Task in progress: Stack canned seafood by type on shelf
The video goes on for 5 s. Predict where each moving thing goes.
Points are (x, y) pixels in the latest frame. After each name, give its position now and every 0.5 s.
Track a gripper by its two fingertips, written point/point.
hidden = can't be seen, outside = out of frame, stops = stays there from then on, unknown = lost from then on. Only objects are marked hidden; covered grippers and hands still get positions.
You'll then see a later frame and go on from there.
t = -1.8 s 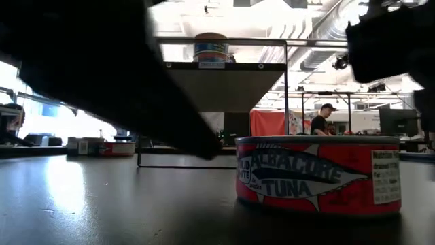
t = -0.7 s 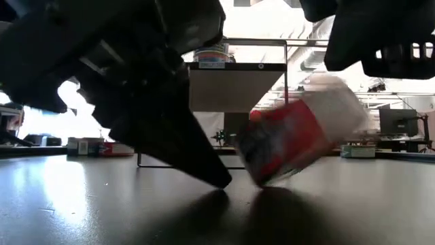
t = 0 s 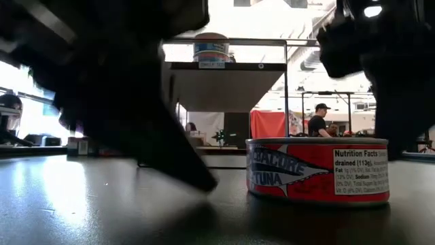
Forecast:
red albacore tuna can: (317, 171) (330, 171) (317, 130) (309, 100) (326, 126) (387, 137) (391, 161) (398, 166) stops
left gripper: (208, 190)/(215, 183) (251, 167)/(258, 161) (251, 189)/(258, 182) (264, 190)/(270, 182) (277, 188)/(284, 181) (281, 184)/(287, 176) (298, 97)/(302, 93) (342, 106)/(347, 99) (349, 114)/(355, 106) (346, 135)/(351, 128) (346, 140)/(352, 134)
right gripper: (378, 158)/(387, 161) (362, 162)/(371, 164) (342, 80)/(349, 85) (303, 45)/(310, 49) (285, 48)/(291, 53) (281, 49)/(287, 54) (405, 69)/(412, 71) (421, 120)/(428, 124) outside outside outside

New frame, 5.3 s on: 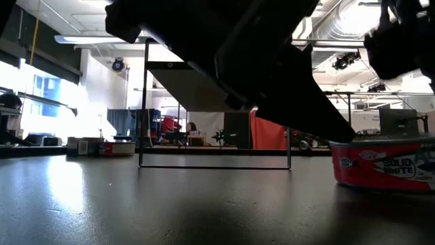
red albacore tuna can: (396, 165) (373, 132) (350, 133) (337, 144) (324, 160) (324, 160) (328, 163) (333, 166) (334, 166) (332, 162) (323, 145)
left gripper: (347, 141)/(353, 135) (350, 175)/(357, 169) (350, 166)/(356, 159) (360, 116)/(366, 109) (342, 96)/(348, 90) (328, 135)/(334, 129) (319, 128)/(324, 123) (309, 121)/(315, 116) (299, 133)/(304, 129) (293, 144)/(298, 139) (290, 151)/(296, 146)
right gripper: outside (397, 68)/(405, 72) (373, 36)/(380, 40) (379, 62)/(387, 66) (372, 121)/(381, 124) (347, 144)/(355, 146) (363, 146)/(371, 148) (379, 147)/(388, 150) (390, 159)/(398, 161) (389, 158)/(398, 160) (360, 108)/(367, 111)

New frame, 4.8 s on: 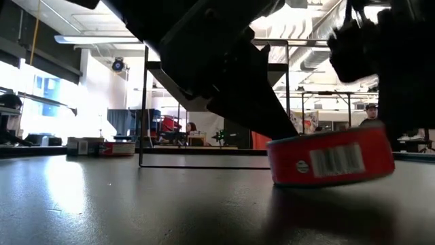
red albacore tuna can: (330, 157) (313, 128) (327, 132) (331, 133) (330, 132) (311, 126) hidden hidden hidden (224, 55) hidden
left gripper: (293, 144)/(298, 139) (287, 163)/(292, 158) (248, 144)/(255, 139) (201, 91)/(208, 84) (179, 22)/(187, 12) outside outside outside outside outside outside
right gripper: (381, 145)/(389, 148) (327, 52)/(334, 56) (321, 29)/(336, 41) (316, 50)/(353, 70) (326, 102)/(382, 120) (315, 109)/(340, 116) outside outside outside (229, 63)/(230, 50) (228, 66)/(229, 52)

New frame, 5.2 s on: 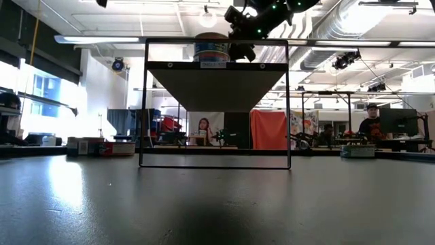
right gripper: (227, 67)/(228, 52) (223, 67)/(223, 54) (223, 68)/(223, 54) (224, 69)/(224, 55) (223, 68)/(223, 55) (222, 68)/(222, 54) (223, 68)/(223, 55) (225, 70)/(225, 56) (227, 70)/(227, 59) (236, 57)/(235, 54) (257, 48)/(256, 55)

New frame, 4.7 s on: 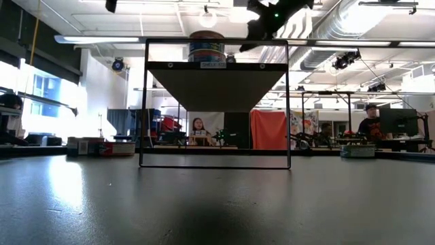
red albacore tuna can: (117, 149) (117, 149) (117, 149) (117, 149) (113, 149) (105, 150) (96, 151) (42, 157) (58, 164) (165, 169) (251, 167)
left gripper: outside outside outside (120, 104)/(123, 102) (114, 126)/(118, 126) (101, 134)/(105, 134) (88, 142)/(92, 142) outside outside (127, 138)/(136, 134) (182, 132)/(188, 129)
right gripper: (242, 49)/(240, 51) (268, 48)/(267, 57) (261, 47)/(265, 58) (260, 56)/(269, 75) (266, 65)/(278, 91) (270, 52)/(280, 66) (275, 39)/(283, 41) outside outside (376, 64)/(384, 68) (379, 128)/(388, 131)

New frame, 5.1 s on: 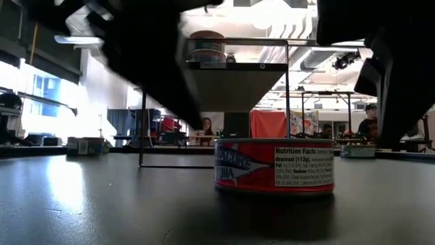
red albacore tuna can: (274, 167) (274, 167) (276, 165) (266, 152) (226, 126) (217, 128) (216, 128) (217, 128) (217, 129) (176, 41) hidden
left gripper: (196, 130)/(202, 127) (220, 131)/(227, 125) (214, 139)/(220, 133) (213, 151)/(220, 145) (196, 170)/(203, 165) (186, 169)/(194, 164) (128, 113)/(137, 107) outside outside outside outside
right gripper: (380, 146)/(389, 148) (347, 155)/(358, 158) (337, 164)/(346, 166) (322, 133)/(331, 137) (259, 73)/(267, 77) (237, 67)/(245, 72) (209, 28)/(216, 34) (196, 57)/(241, 48) (206, 109)/(238, 111) outside outside

